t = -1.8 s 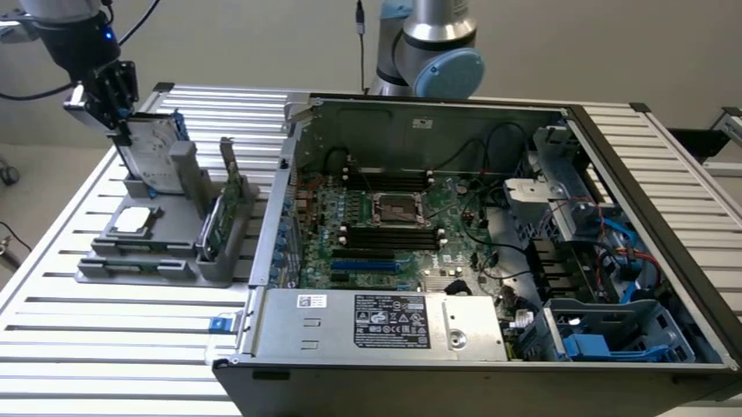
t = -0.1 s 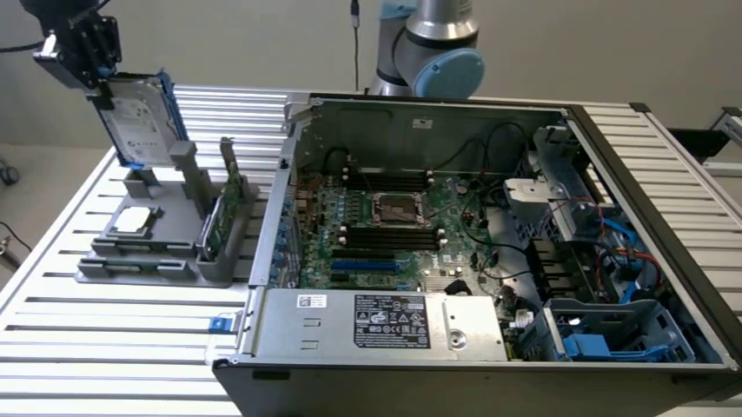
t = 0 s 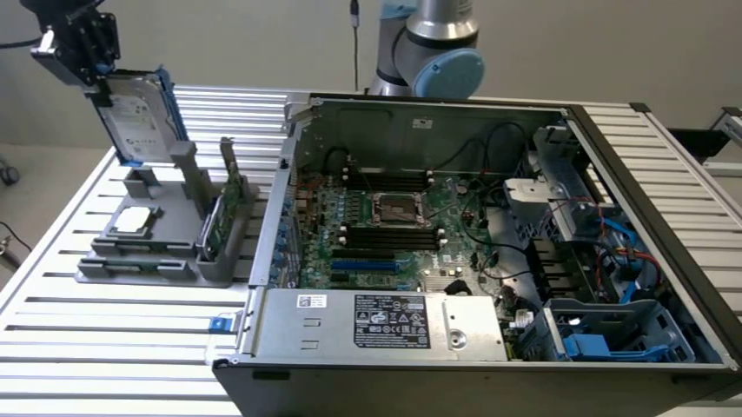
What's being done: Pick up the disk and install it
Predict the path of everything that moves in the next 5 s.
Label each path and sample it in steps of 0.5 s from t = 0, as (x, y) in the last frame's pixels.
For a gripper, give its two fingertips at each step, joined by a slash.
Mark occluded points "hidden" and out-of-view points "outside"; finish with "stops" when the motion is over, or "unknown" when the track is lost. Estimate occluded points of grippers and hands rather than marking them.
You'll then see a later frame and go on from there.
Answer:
hard disk in blue caddy: (140, 118) (136, 107) (135, 94) (138, 79) (145, 63) (156, 50) (168, 40) (181, 31) (195, 24) (210, 21) (227, 20)
gripper: (117, 101)/(109, 109) (112, 90)/(104, 99) (109, 77)/(101, 85) (112, 61)/(104, 69) (117, 45)/(109, 53) (127, 29)/(118, 36) (137, 12)/(129, 20) (148, 3)/(139, 10) outside/(151, 3) outside outside

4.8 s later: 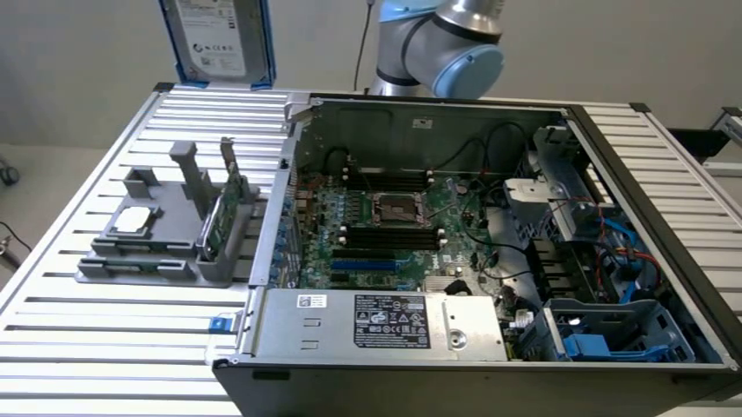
hard disk in blue caddy: (219, 20) (238, 21) (258, 23) (277, 24) (296, 26) (317, 29) (340, 34) (363, 39) (387, 45) (411, 50) (437, 57)
gripper: outside outside outside outside outside/(259, 2) outside/(282, 6) (309, 2)/(306, 11) (332, 7)/(331, 16) (357, 11)/(356, 21) (382, 17)/(383, 27) (408, 22)/(410, 33)

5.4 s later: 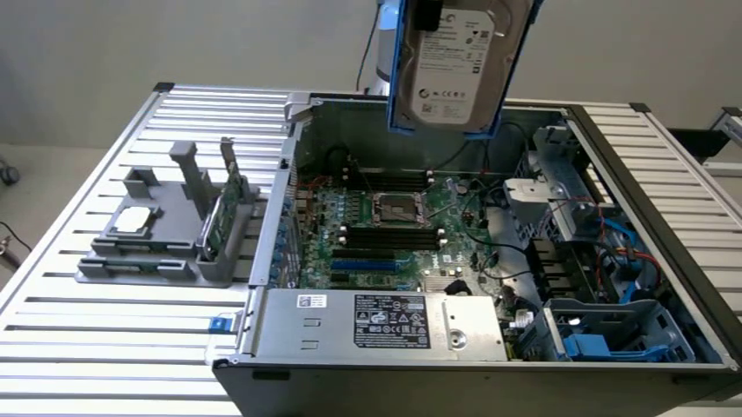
hard disk in blue caddy: (458, 63) (480, 70) (503, 78) (525, 86) (550, 95) (576, 103) (602, 113) (628, 123) (655, 135) (681, 149) (705, 165)
gripper: (428, 27)/(431, 38) (450, 34)/(454, 46) (471, 42)/(477, 55) (493, 51)/(500, 64) (517, 60)/(525, 74) (541, 69)/(551, 84) (567, 79)/(579, 95) (594, 90)/(608, 107) (620, 102)/(636, 120) (646, 114)/(664, 135) (669, 130)/(690, 152)

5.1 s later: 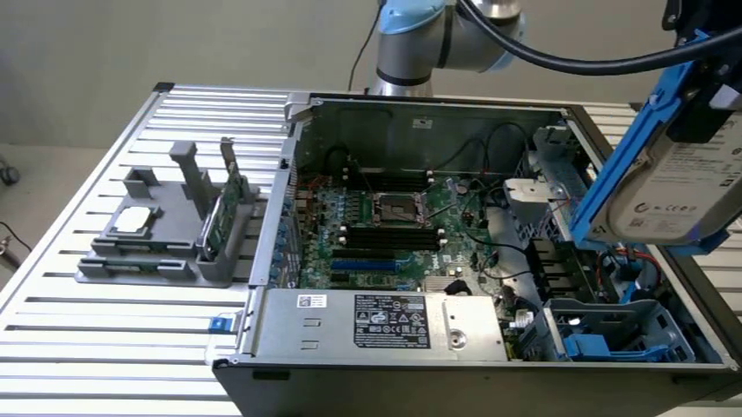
hard disk in blue caddy: (710, 168) (720, 189) (731, 211) (732, 226) (718, 233) (703, 239) (689, 245) (678, 249) (672, 251) stops
gripper: (674, 134)/(696, 156) (695, 158)/(719, 184) (707, 187)/(734, 215) (704, 200)/(729, 228) (694, 210)/(718, 238) (684, 218)/(706, 246) (673, 223)/(693, 250) (662, 225)/(681, 252) stops

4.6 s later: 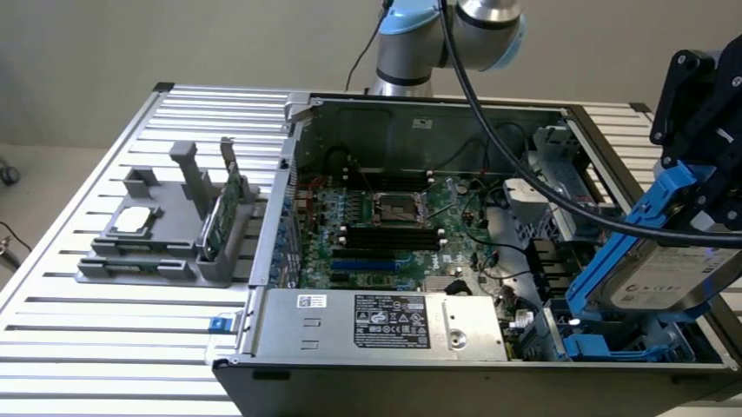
hard disk in blue caddy: (672, 253) (672, 254) (671, 255) (669, 257) (667, 258) (665, 259) (662, 262) (658, 264) (655, 267) stops
gripper: (660, 229)/(678, 256) (660, 229)/(679, 256) (659, 230)/(677, 257) (656, 235)/(674, 261) (654, 235)/(672, 261) (652, 236)/(670, 263) (647, 240)/(665, 266) (643, 244)/(660, 270) (640, 245)/(657, 271) stops

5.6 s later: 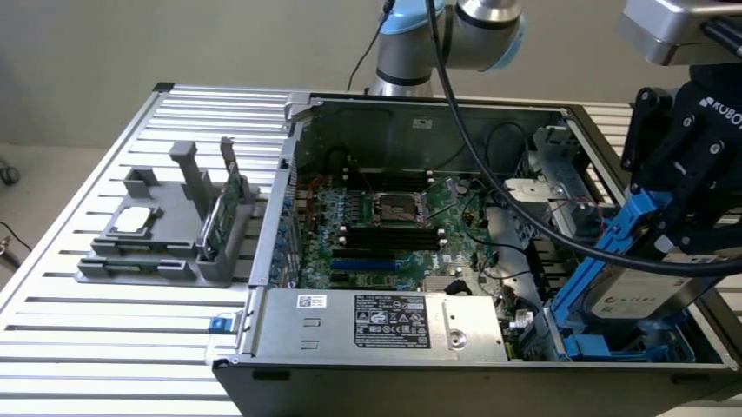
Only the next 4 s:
hard disk in blue caddy: (646, 270) (645, 270) (643, 272) (640, 275) (638, 277) (635, 280) (622, 298) (608, 315) (595, 332)
gripper: (632, 247)/(647, 272) (630, 246)/(645, 271) (630, 248)/(645, 273) (627, 250)/(642, 275) (624, 253)/(639, 278) (621, 257)/(635, 281) (619, 259)/(633, 284) (614, 257)/(633, 290) (612, 259)/(631, 292)

